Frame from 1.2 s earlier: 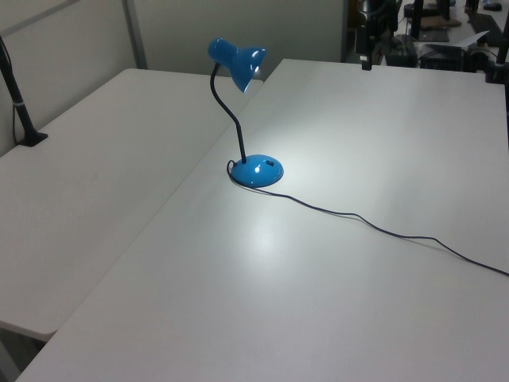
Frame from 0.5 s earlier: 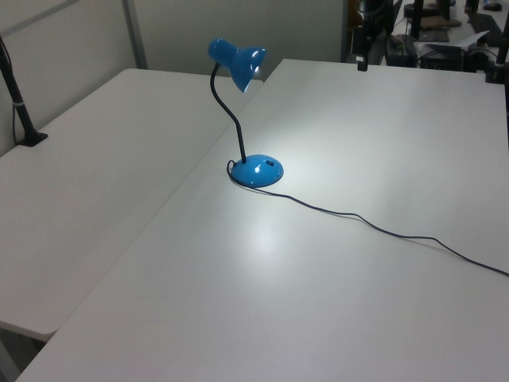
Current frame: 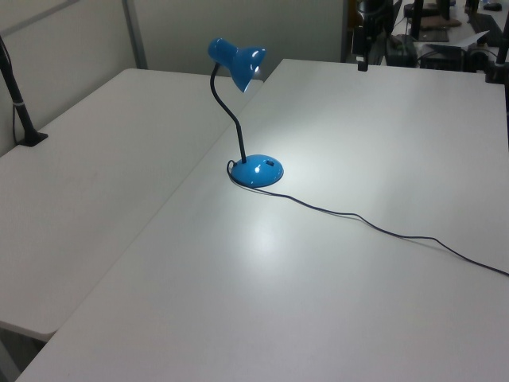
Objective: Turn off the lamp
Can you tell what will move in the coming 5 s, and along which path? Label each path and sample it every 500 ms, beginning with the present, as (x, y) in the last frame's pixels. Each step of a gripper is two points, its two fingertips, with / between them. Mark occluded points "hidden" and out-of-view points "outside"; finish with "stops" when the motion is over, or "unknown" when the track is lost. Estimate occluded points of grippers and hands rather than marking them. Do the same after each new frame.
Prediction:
gripper: (381, 56)/(364, 70) (379, 61)/(364, 75) (354, 80)/(353, 82) (324, 112)/(324, 112) (294, 143)/(294, 143) (280, 153)/(279, 153) (273, 161)/(273, 161) (273, 164)/(273, 165) (274, 165)/(274, 165) (276, 166)/(276, 166) (296, 169)/(296, 169)

